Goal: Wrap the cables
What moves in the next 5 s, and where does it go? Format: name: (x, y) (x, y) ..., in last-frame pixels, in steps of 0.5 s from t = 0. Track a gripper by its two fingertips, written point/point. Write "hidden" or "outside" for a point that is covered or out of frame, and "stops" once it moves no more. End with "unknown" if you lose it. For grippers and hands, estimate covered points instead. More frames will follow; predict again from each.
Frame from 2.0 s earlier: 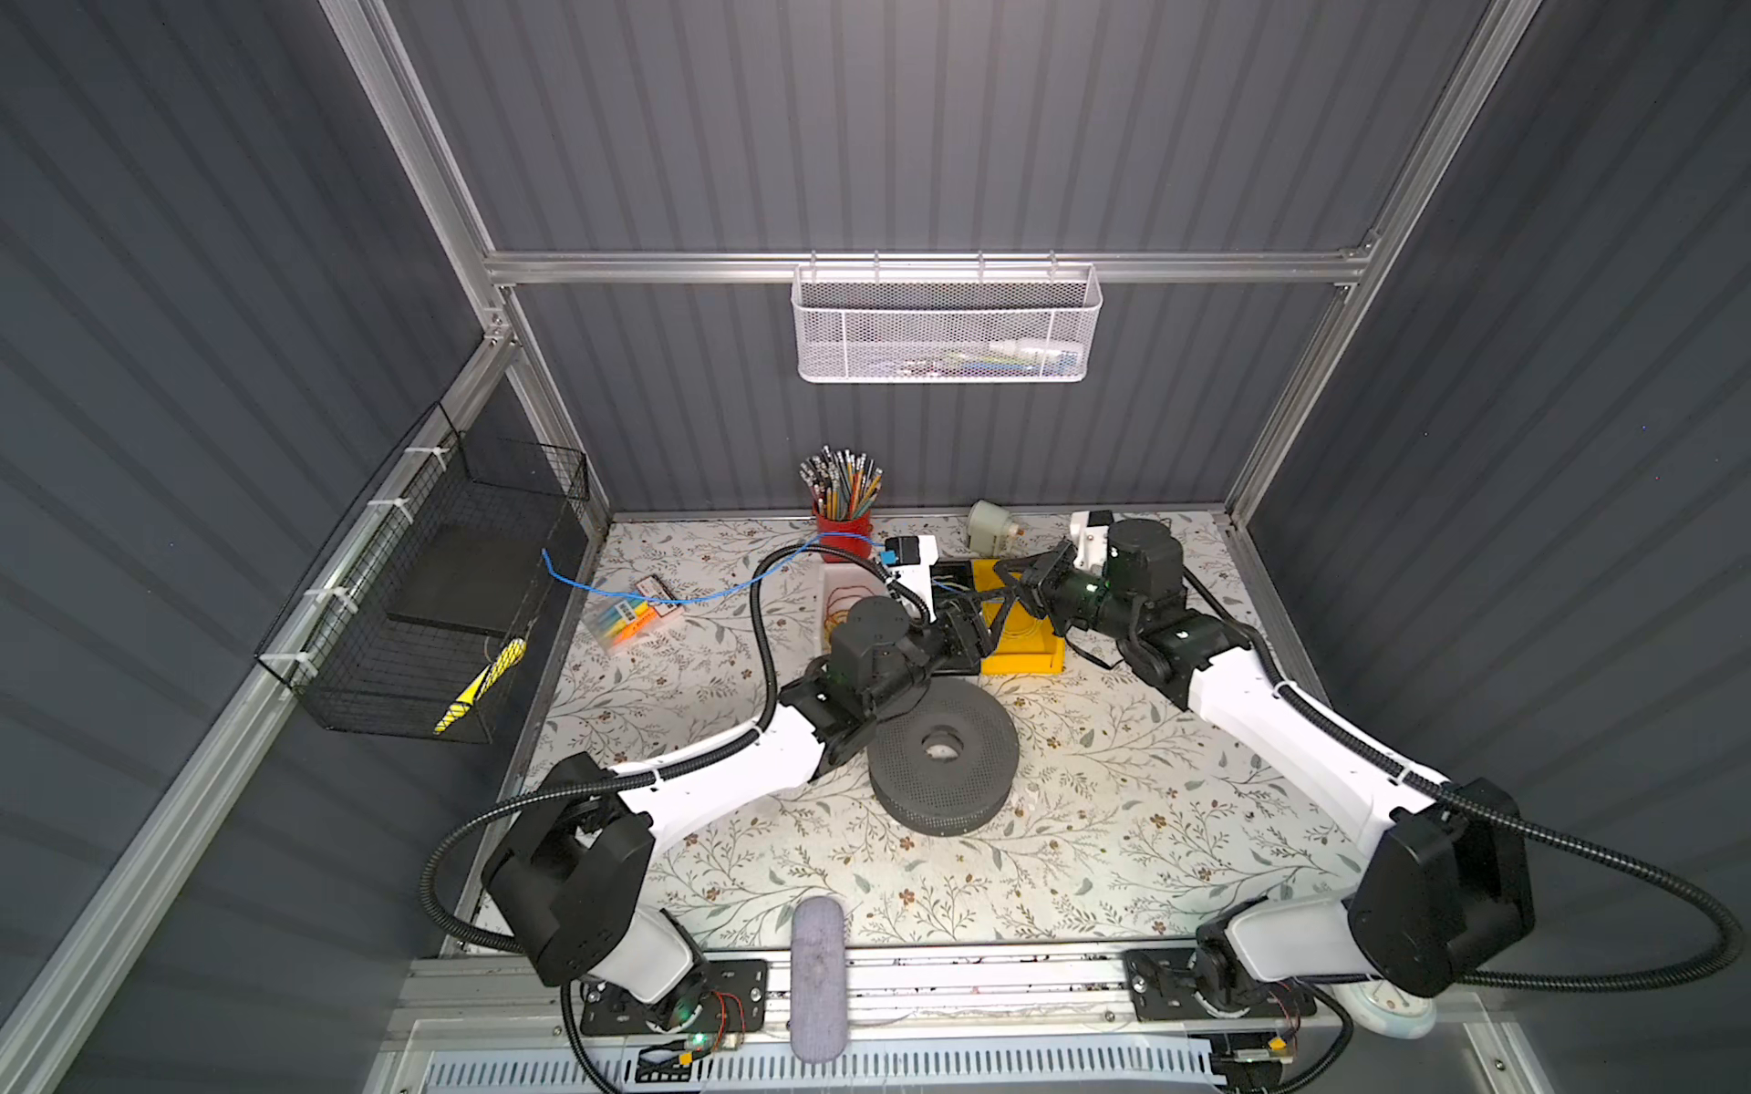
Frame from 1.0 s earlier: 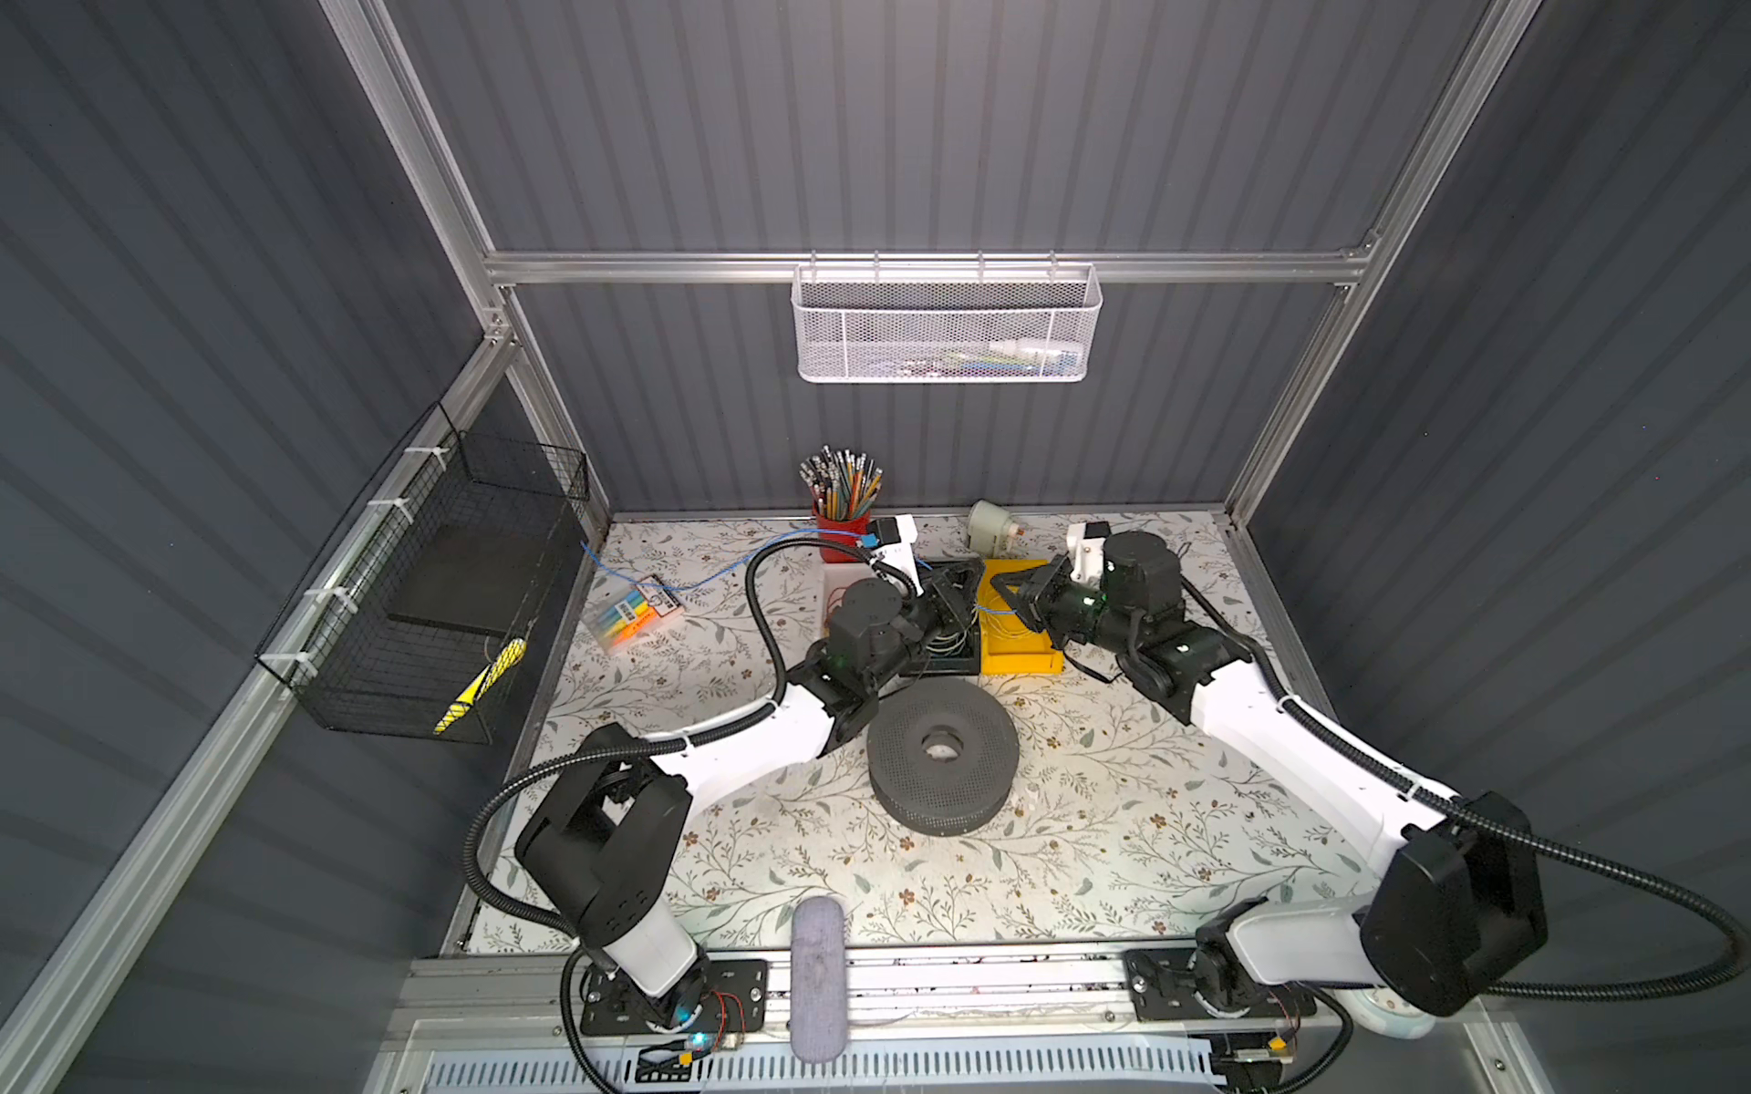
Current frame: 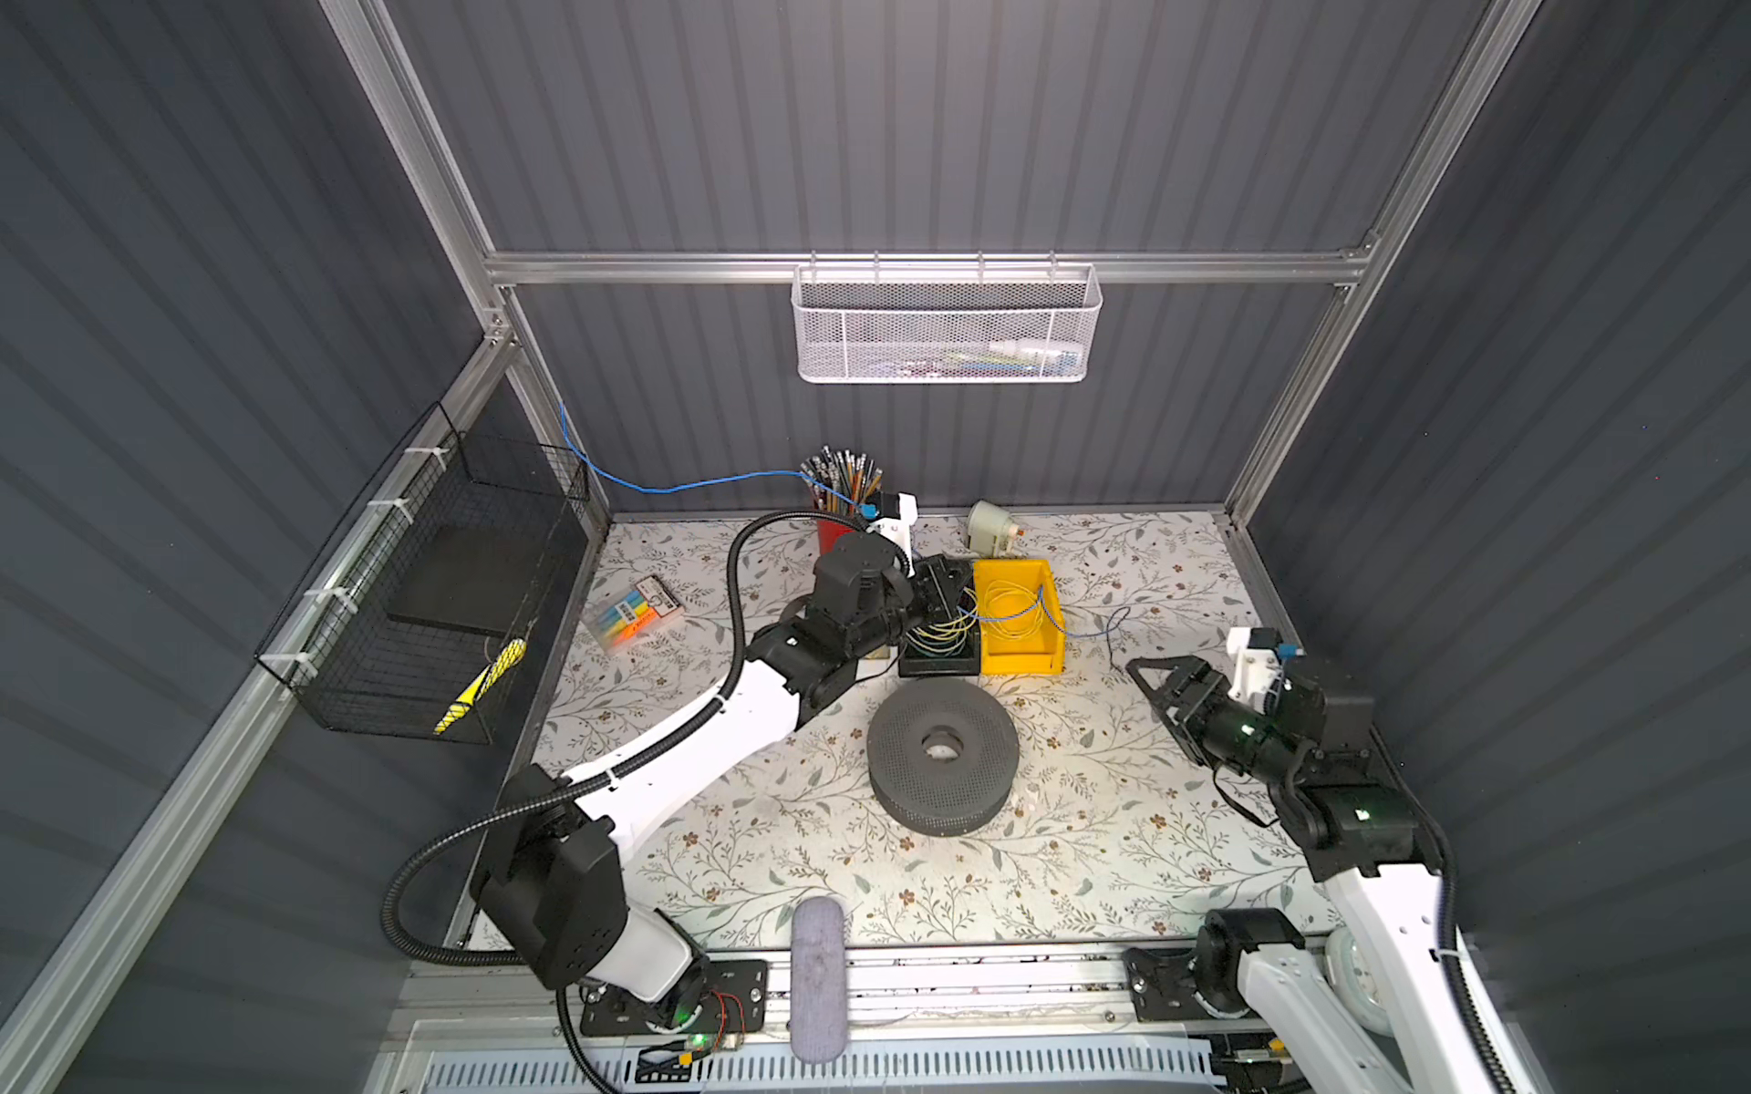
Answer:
blue cable: (859, 509) (855, 513) (853, 526) (850, 531) (837, 520) (783, 467) (728, 415) (698, 399) (768, 454) (815, 509) (815, 511)
robot's left gripper: (974, 566)/(974, 566) (963, 578)/(964, 578) (960, 594)/(961, 594) (954, 597)/(954, 597) (951, 598)/(951, 598) (945, 599)/(946, 599) (916, 558)/(917, 558) (814, 443)/(814, 443) (818, 429)/(819, 429) (879, 546)/(880, 546) (888, 568)/(889, 568)
robot's right gripper: (1131, 664)/(1152, 697) (1138, 712)/(1160, 736) (1120, 706)/(1137, 724) (1115, 693)/(1130, 709) (1105, 704)/(1113, 714) (1107, 708)/(1107, 709) (1120, 704)/(1120, 705) (1177, 701)/(1177, 701) (1195, 701)/(1195, 701) (1168, 696)/(1195, 717) (1129, 703)/(1163, 724)

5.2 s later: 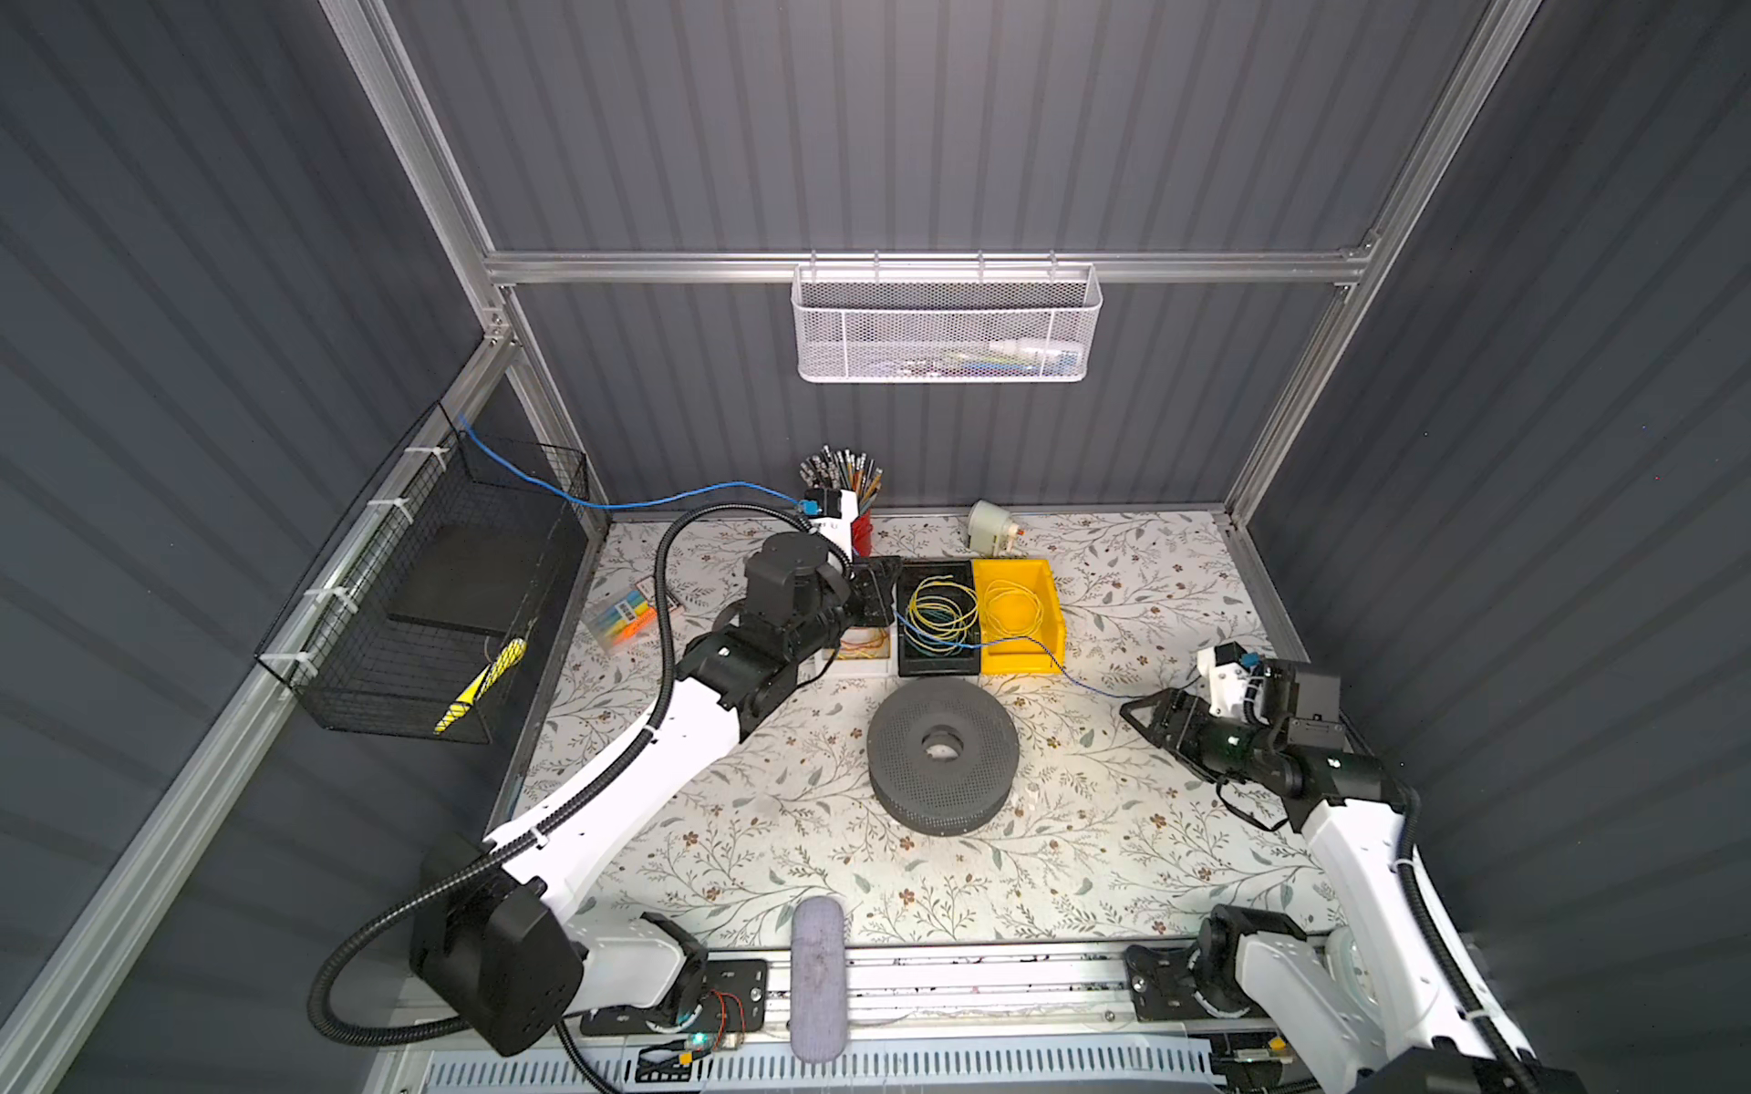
blue cable: (815, 511) (914, 622) (925, 656) (929, 667) (939, 690) (941, 697) (941, 700) (952, 673) (963, 645) (974, 728) (996, 770)
robot's left gripper: (905, 563)/(906, 563) (967, 643)/(968, 643) (939, 667)/(940, 667) (948, 677)/(949, 677) (954, 695)/(955, 695) (951, 700)/(951, 700) (946, 703)/(946, 703) (918, 706)/(950, 717) (823, 732)/(867, 736) (780, 764)/(818, 755) (858, 762)/(889, 751)
robot's right gripper: (1123, 710)/(1153, 732) (1083, 619)/(1100, 626) (947, 496)/(958, 492) (810, 507)/(819, 500) (794, 570)/(798, 557) (786, 584)/(787, 575) (787, 589)/(787, 586) (796, 587)/(796, 586) (809, 586)/(809, 586) (824, 687)/(824, 687) (874, 706)/(874, 706)

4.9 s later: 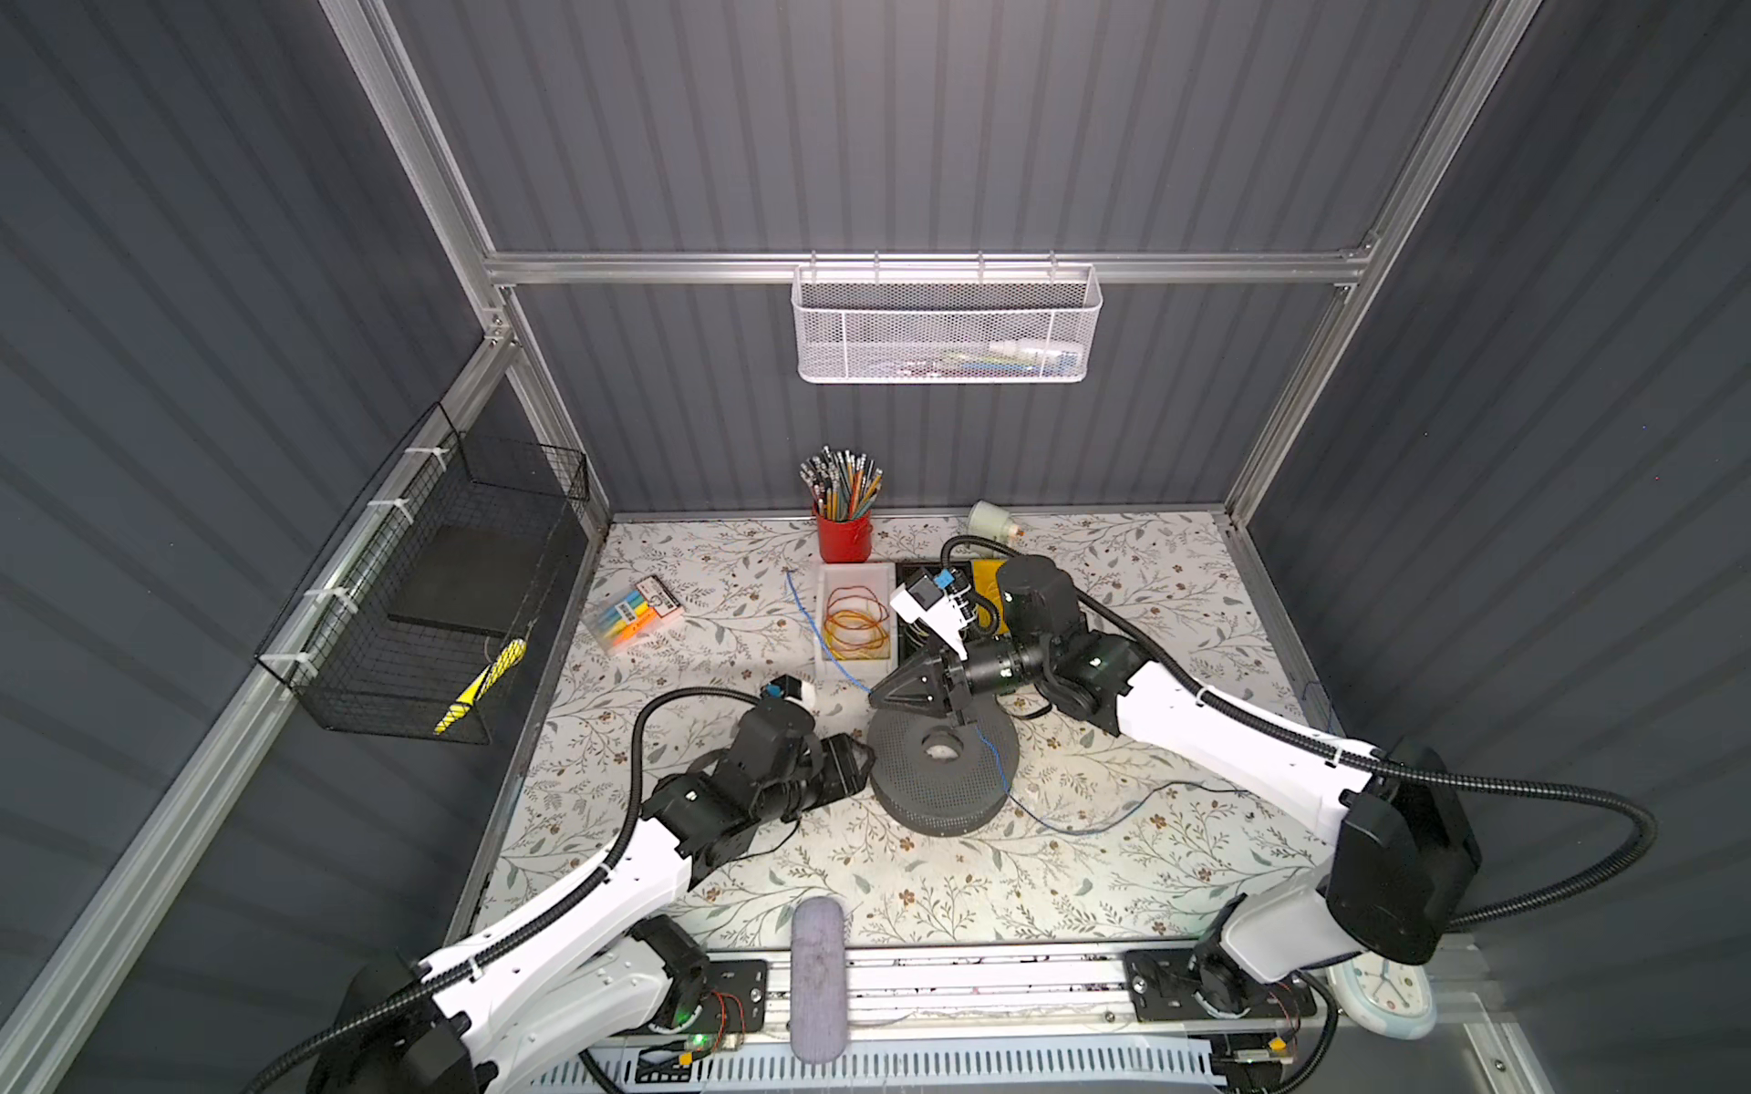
blue cable: (996, 769) (996, 774) (990, 774) (988, 779) (1015, 766) (1059, 797) (1087, 822) (1091, 839) (1100, 882) (1100, 898) (1098, 900)
grey cable spool: (941, 755) (941, 755) (941, 755) (952, 741) (867, 706) stops
robot's left gripper: (846, 766)/(877, 754) (866, 771)/(894, 760) (886, 766)/(902, 759) (911, 730)/(912, 729) (865, 691)/(867, 691) (884, 685)/(887, 684) (897, 692)/(918, 689) (864, 688)/(907, 682) (802, 679)/(847, 669) stops
robot's right gripper: (871, 701)/(871, 701) (873, 688)/(873, 688) (869, 697)/(868, 697) (868, 704)/(868, 704) (894, 656)/(894, 656) (935, 692)/(935, 692) (958, 699)/(958, 699) (952, 719)/(952, 719) (933, 774)/(933, 774) (920, 781)/(920, 781) (919, 789)/(919, 789)

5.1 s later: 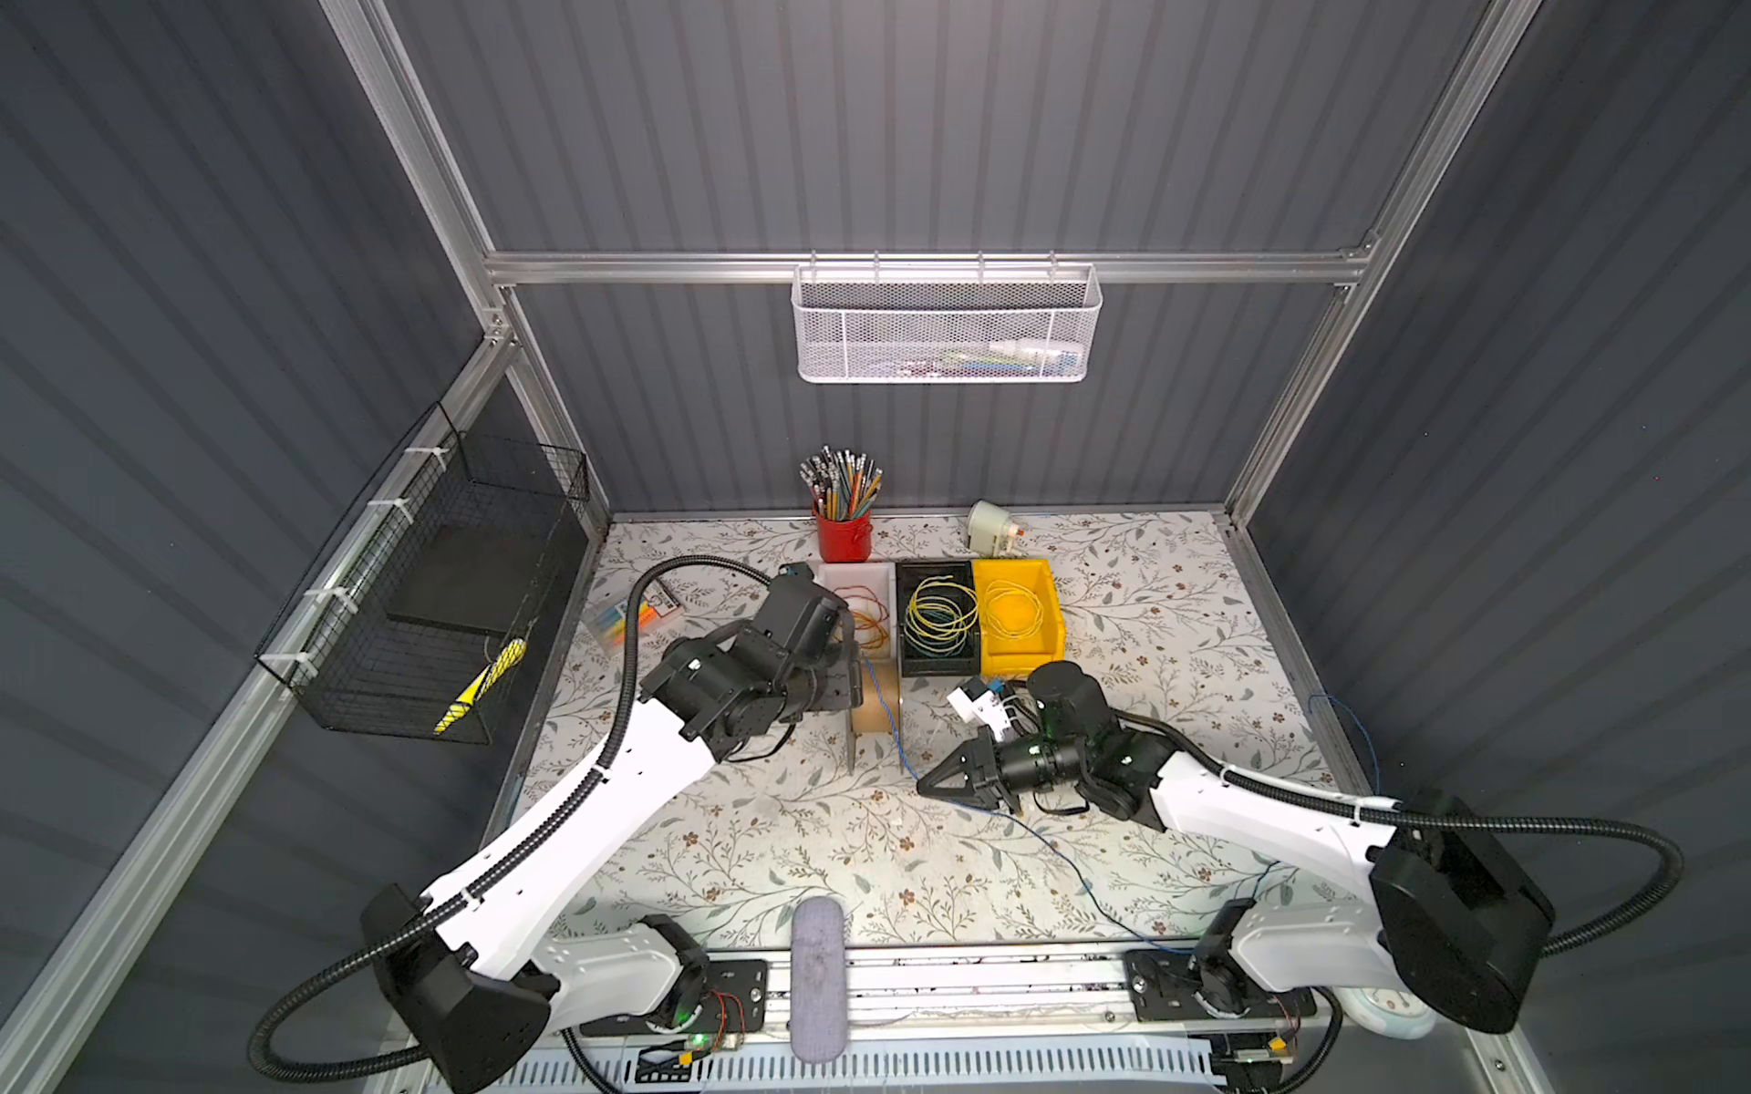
blue cable: (1097, 900) (1094, 897) (1094, 901) (1093, 903) (1083, 905) (1069, 909) (1053, 913) stops
robot's left gripper: (810, 673)/(861, 669) (840, 682)/(887, 681) (853, 679)/(883, 679) (855, 679)/(869, 679) (860, 679)/(863, 679) (855, 683)/(859, 683) (850, 670)/(854, 670) (854, 658)/(857, 659) (858, 660)/(861, 661) (834, 667)/(838, 668) (839, 664)/(842, 664)
robot's right gripper: (919, 790)/(919, 790) (916, 792)/(916, 792) (912, 795)/(912, 795) (908, 801)/(908, 801) (907, 802)/(907, 802) (903, 812)/(916, 825) (945, 788)/(960, 793) (949, 852)/(971, 836) (969, 852)/(971, 850) (987, 757)/(1000, 742) (953, 836)/(970, 809)

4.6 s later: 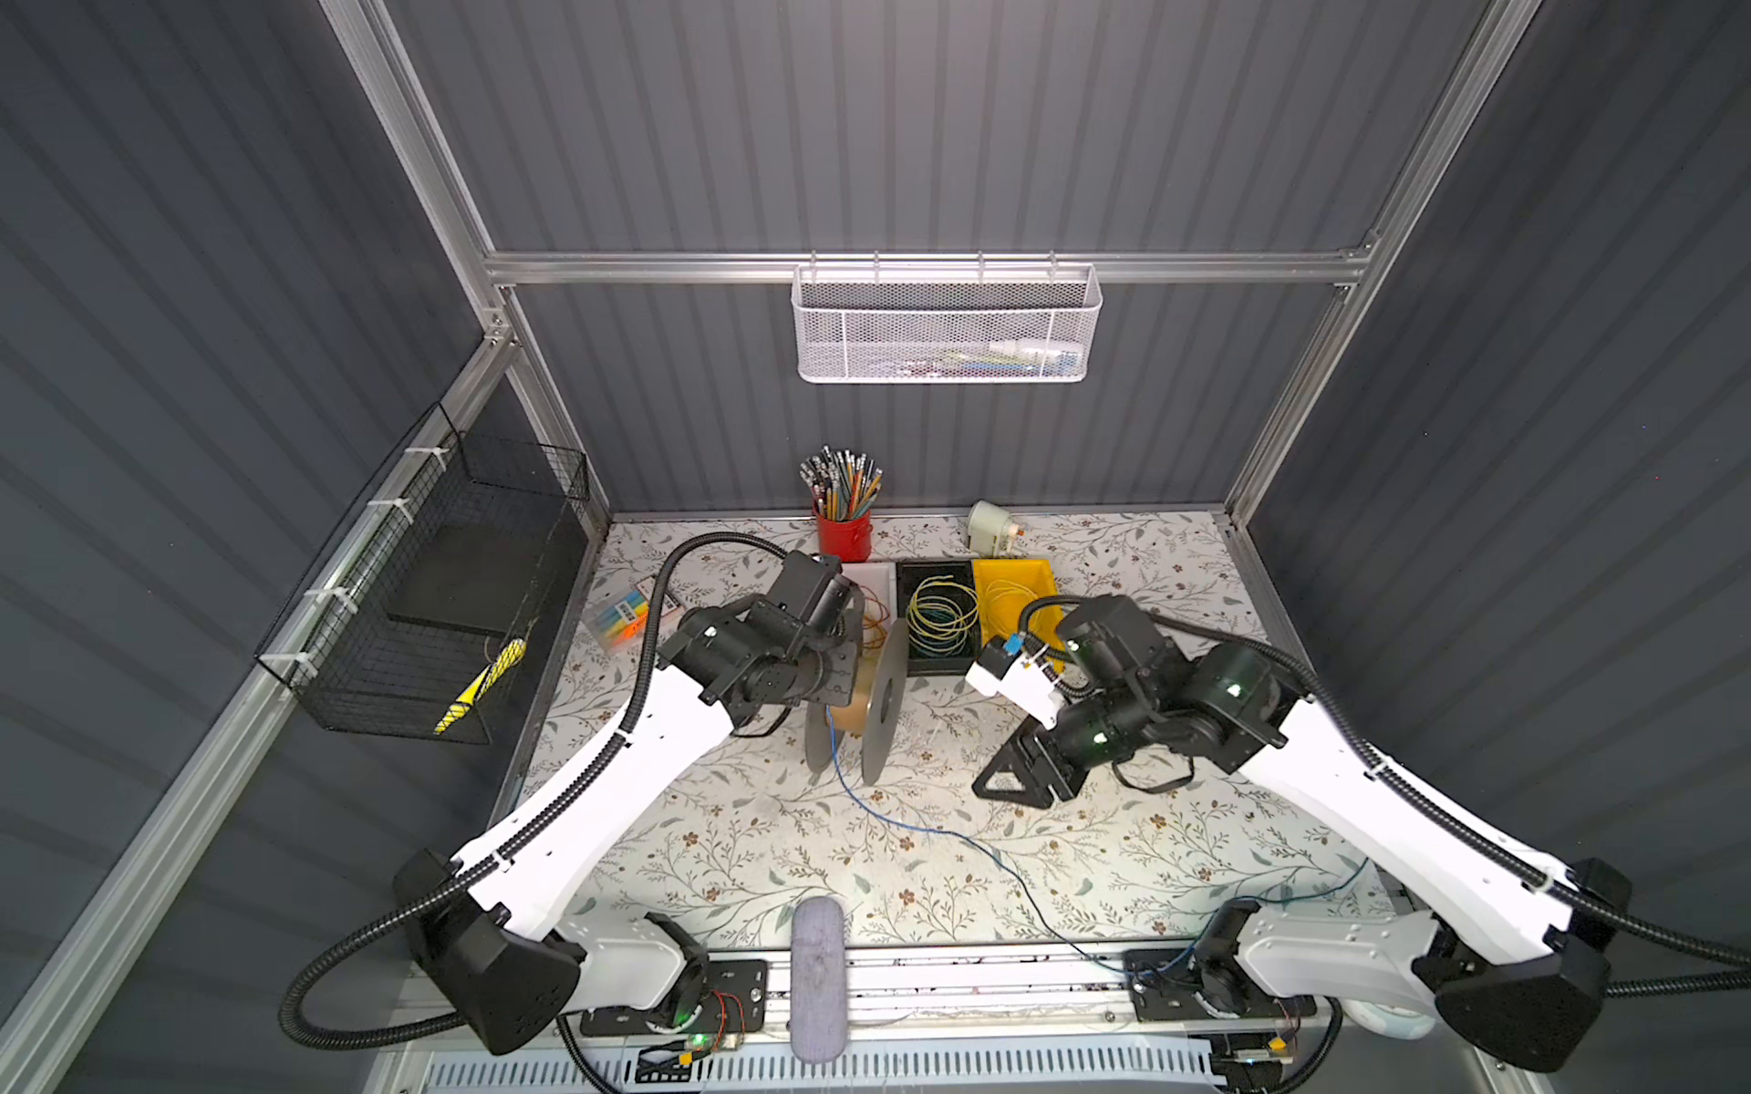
blue cable: (1042, 916) (1045, 916) (1041, 914) (1013, 897) (997, 879) (1026, 849) (1085, 789) (1119, 733) (1131, 742) (1105, 830) (1088, 830)
grey cable spool: (856, 700) (862, 697) (866, 685) (860, 650) (848, 606) (833, 584) (860, 666) (912, 739) (915, 670) (904, 611) (859, 584)
robot's left gripper: (834, 667)/(838, 668) (840, 663)/(844, 664) (841, 656)/(845, 656) (811, 628)/(815, 628) (798, 592)/(801, 591) (760, 563)/(763, 562) (798, 625)/(801, 625) (889, 739)/(891, 741) (877, 666)/(880, 667) (874, 627)/(878, 627) (790, 562)/(794, 561)
robot's right gripper: (976, 791)/(993, 769) (944, 833)/(960, 806) (944, 854)/(955, 836) (953, 841)/(955, 839) (942, 858)/(953, 848) (974, 840)/(974, 840) (1005, 684)/(1005, 684) (996, 625)/(996, 625) (961, 635)/(961, 635) (902, 744)/(902, 744) (920, 825)/(923, 824)

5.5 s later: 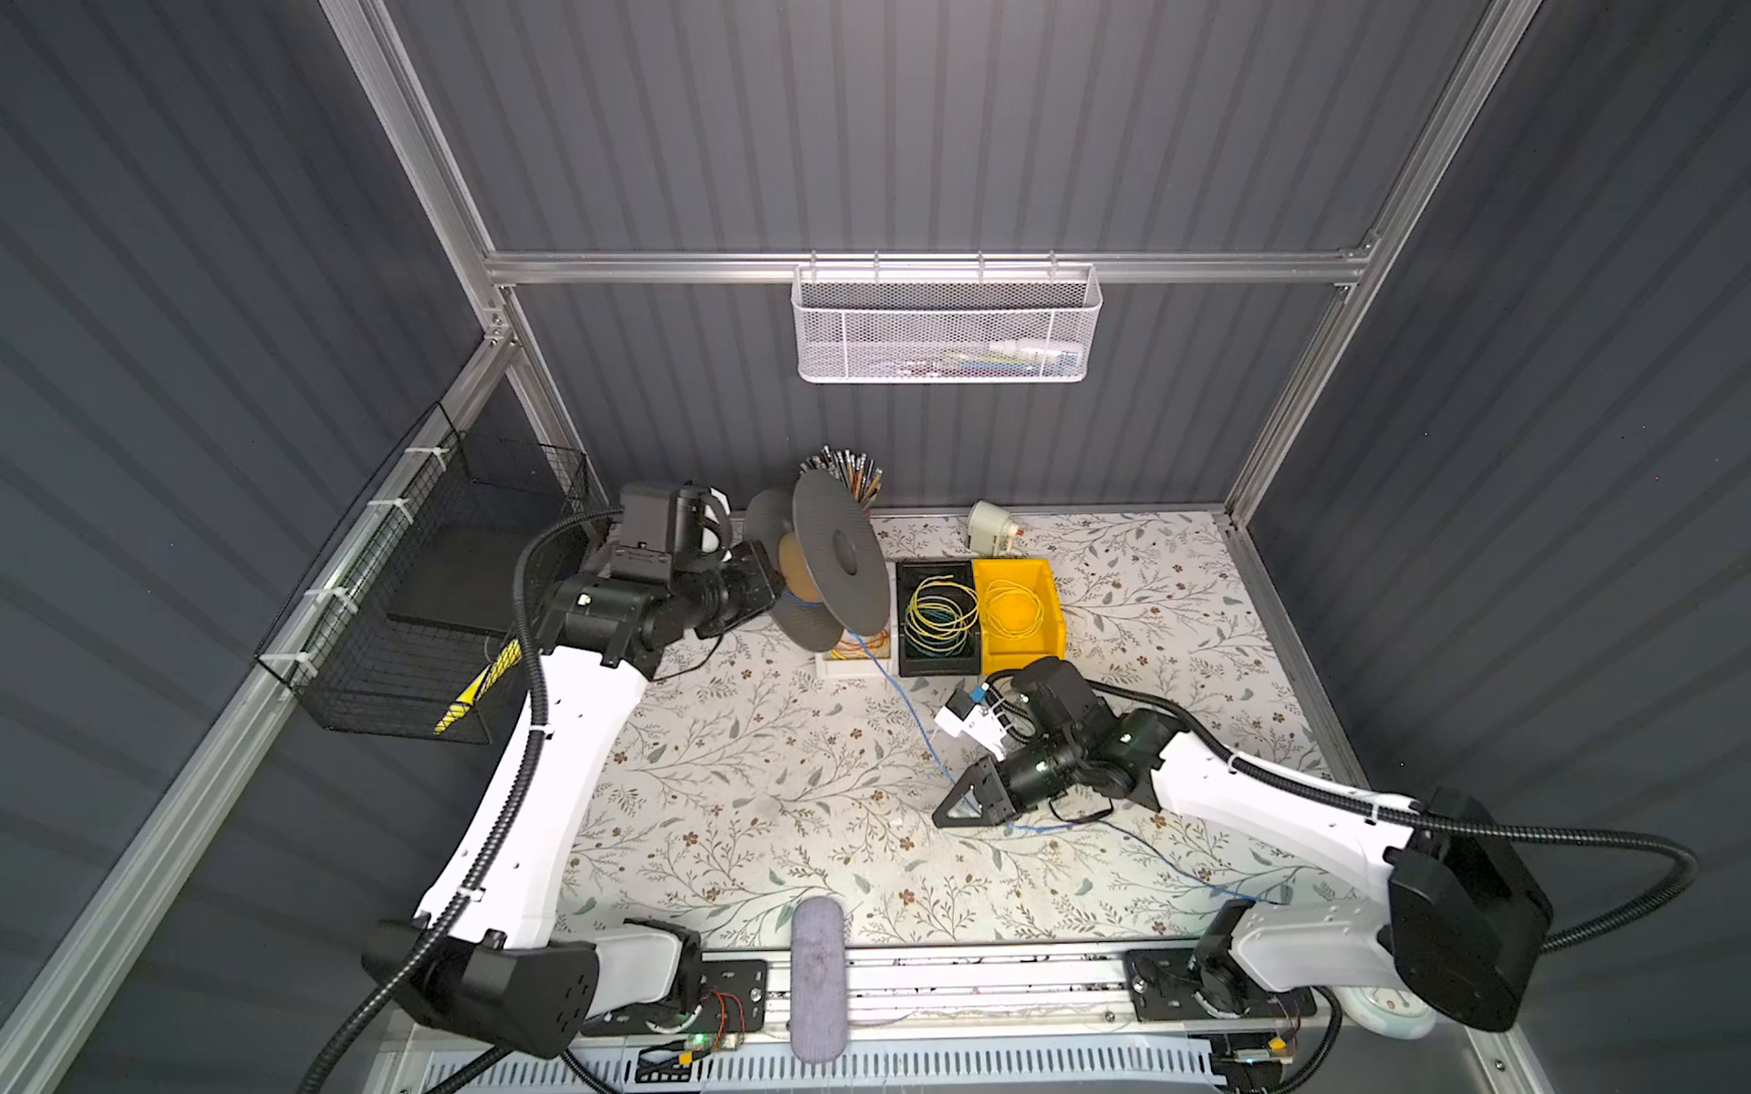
blue cable: (1072, 823) (1159, 778) (1225, 731) (1246, 718) (1194, 771) (1100, 752) hidden hidden hidden hidden hidden
grey cable spool: (815, 561) (867, 590) (908, 653) (934, 676) (931, 620) (909, 600) (882, 592) (860, 587) (876, 583) (902, 577) (925, 583)
robot's left gripper: (779, 578)/(781, 577) (823, 589)/(825, 588) (896, 710)/(898, 711) (896, 669)/(899, 671) (868, 613)/(871, 615) (838, 591)/(841, 592) (829, 576)/(832, 576) (828, 573)/(831, 574) (846, 569)/(849, 570) (844, 578)/(847, 578) (878, 580)/(881, 581)
robot's right gripper: (938, 825)/(938, 825) (994, 743)/(994, 743) (1038, 666)/(1038, 666) (994, 654)/(995, 655) (927, 702)/(928, 704) (960, 761)/(962, 763) (964, 794)/(964, 794) (1001, 759)/(1004, 754) (1032, 709)/(1047, 716) (1024, 641)/(1029, 668) (996, 624)/(999, 649)

